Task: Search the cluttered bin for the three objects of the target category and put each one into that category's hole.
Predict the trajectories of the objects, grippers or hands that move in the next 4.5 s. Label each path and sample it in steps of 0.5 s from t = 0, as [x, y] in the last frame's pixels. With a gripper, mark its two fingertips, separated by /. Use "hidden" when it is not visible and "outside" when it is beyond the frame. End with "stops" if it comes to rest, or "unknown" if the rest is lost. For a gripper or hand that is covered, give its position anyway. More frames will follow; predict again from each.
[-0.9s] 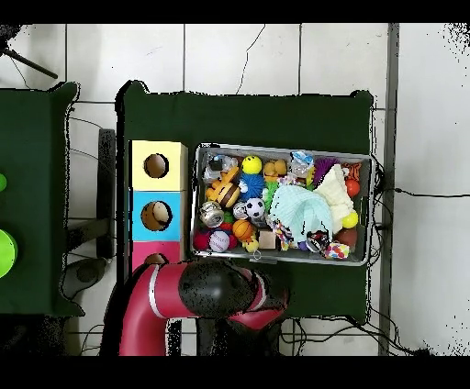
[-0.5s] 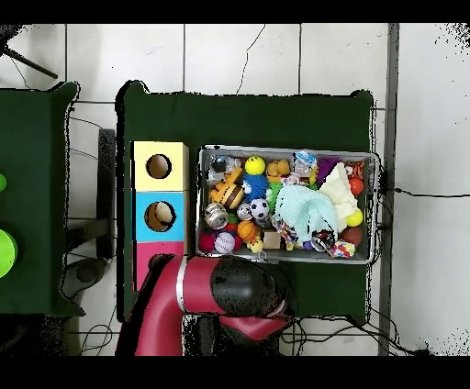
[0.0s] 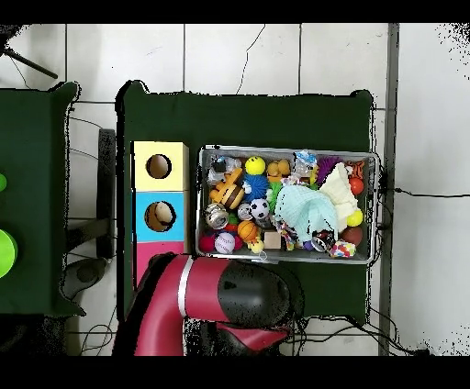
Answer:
gripper: [204, 253]/[204, 253] [231, 281]/[231, 281] [247, 314]/[247, 314] [241, 337]/[241, 337] [233, 332]/[233, 332] [231, 315]/[231, 315] [229, 297]/[229, 297] [225, 275]/[225, 275] [215, 262]/[215, 262] [206, 264]/[206, 264]

